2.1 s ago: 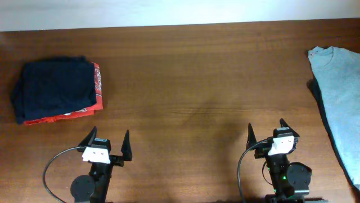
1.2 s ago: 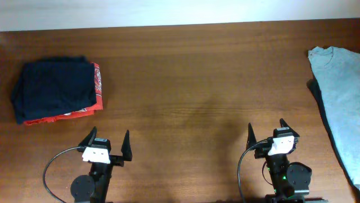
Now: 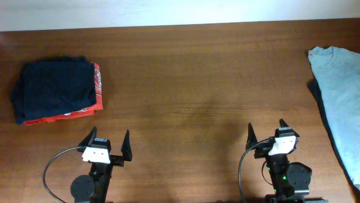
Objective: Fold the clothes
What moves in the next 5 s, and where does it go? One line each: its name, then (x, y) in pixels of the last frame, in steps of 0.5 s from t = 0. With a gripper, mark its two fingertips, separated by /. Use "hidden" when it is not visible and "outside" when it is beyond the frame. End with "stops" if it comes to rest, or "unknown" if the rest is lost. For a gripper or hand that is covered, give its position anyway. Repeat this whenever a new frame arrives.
light blue T-shirt: (344, 106) (344, 106) (344, 106) (344, 106) (344, 106) (344, 106) (344, 106) (345, 105) (347, 100) (330, 93) (283, 90)
robot's left gripper: (96, 128)/(127, 131) (94, 125)/(125, 128) (94, 93)/(126, 97) (104, 69)/(130, 66) stops
robot's right gripper: (251, 123)/(280, 120) (255, 123)/(281, 124) (258, 85)/(288, 89) (253, 60)/(282, 63) (322, 59)/(349, 76) (340, 80)/(359, 99) (339, 86)/(353, 100) (341, 96)/(342, 96) (353, 85)/(353, 85) (345, 43)/(345, 43) (282, 29)/(282, 30)

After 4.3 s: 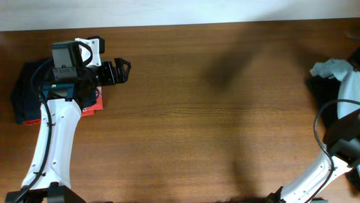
light blue T-shirt: (349, 95) (302, 91) (254, 88) (225, 91) (220, 95) (220, 96) (220, 96) (220, 96) (220, 96) (242, 87) (244, 84)
robot's left gripper: (104, 68)/(129, 65) (104, 68)/(129, 65) (104, 68)/(129, 65) (104, 72)/(130, 68) (90, 73)/(115, 67) (89, 72)/(114, 66) (89, 72)/(114, 66) (92, 76)/(116, 69) (92, 76)/(116, 69) (94, 76)/(118, 69) (130, 79)/(155, 85)
robot's right gripper: (355, 63)/(355, 63) (308, 23)/(308, 23) (241, 35)/(241, 35) (204, 52)/(205, 52) (218, 43)/(238, 42) (278, 65)/(307, 74) (261, 107)/(281, 116) (259, 112)/(270, 119) (265, 112)/(265, 112) (295, 58)/(295, 58) (302, 39)/(302, 39)

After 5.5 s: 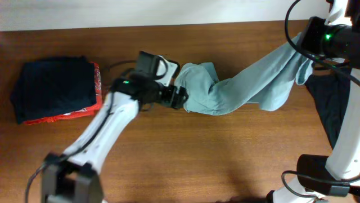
light blue T-shirt: (245, 83) (245, 83) (245, 82) (243, 80) (233, 70) (230, 72) (241, 93) (242, 98) stops
robot's left gripper: (164, 90)/(187, 98) (181, 95)/(199, 113) (180, 94)/(194, 112) (188, 95)/(188, 95) (162, 45)/(163, 45) (138, 61)/(139, 61) (137, 74)/(158, 84) (149, 94)/(168, 103) (182, 110)/(194, 125) (188, 110)/(198, 126) (168, 91)/(183, 99)
robot's right gripper: (302, 39)/(302, 39) (303, 36)/(303, 36) (300, 36)/(300, 36) (300, 36)/(300, 36) (300, 37)/(300, 37) (313, 48)/(313, 48) stops

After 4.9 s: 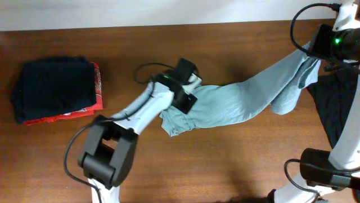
light blue T-shirt: (242, 98) (242, 98) (242, 98) (226, 83) (220, 72) (210, 64) (206, 73) (207, 92) (209, 86) (207, 76) (204, 77)
robot's left gripper: (176, 96)/(190, 107) (161, 95)/(172, 98) (168, 100)/(168, 100) (158, 52)/(158, 52) (124, 23)/(124, 23) outside (85, 10)/(85, 10) (74, 30)/(74, 30) (117, 19)/(117, 19) (134, 18)/(134, 18) (121, 31)/(148, 34)
robot's right gripper: (313, 47)/(313, 47) (313, 47)/(313, 47) (313, 47)/(313, 48) (315, 48)/(316, 48) (343, 51)/(343, 51) (345, 46)/(345, 46) (351, 54)/(351, 54) outside (335, 52)/(335, 52) (296, 38)/(296, 38) (276, 40)/(299, 48)

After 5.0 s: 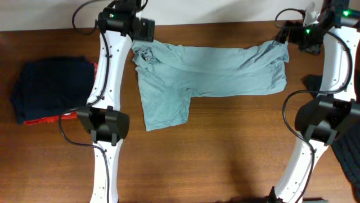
robot's left gripper: (121, 31)/(148, 34) (121, 52)/(150, 52) (139, 74)/(166, 75) (140, 104)/(164, 105) (145, 94)/(166, 94) (137, 84)/(159, 84) (135, 75)/(153, 75) (137, 80)/(150, 79) (144, 80)/(144, 80) stops
robot's right gripper: (276, 40)/(299, 48) (287, 53)/(314, 64) (290, 69)/(316, 81) (286, 73)/(312, 84) (285, 74)/(310, 84) (286, 73)/(310, 83) (283, 78)/(306, 88) (282, 78)/(304, 87) (277, 87)/(294, 94) (270, 84)/(287, 90) (272, 87)/(272, 87)

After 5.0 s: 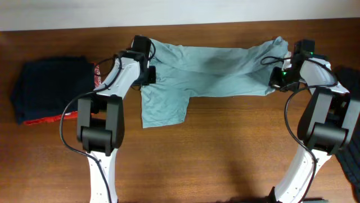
light blue T-shirt: (204, 76) (205, 63) (211, 53) (208, 72) (208, 45) (208, 17) (207, 37) (204, 60) (202, 64) (207, 75) (208, 78)
robot's left gripper: (144, 81)/(144, 81) (123, 58)/(123, 58) (102, 32)/(102, 32) (75, 37)/(75, 37) outside outside (108, 37)/(108, 37) (115, 63)/(115, 63) (116, 78)/(116, 78) (129, 96)/(129, 96) (125, 103)/(125, 103)
robot's right gripper: (272, 87)/(272, 87) (292, 60)/(292, 60) (323, 37)/(323, 37) (353, 33)/(353, 33) (340, 10)/(340, 10) outside (302, 33)/(303, 33) (293, 58)/(293, 58) (292, 69)/(292, 69) (287, 99)/(287, 99) (286, 108)/(287, 108)

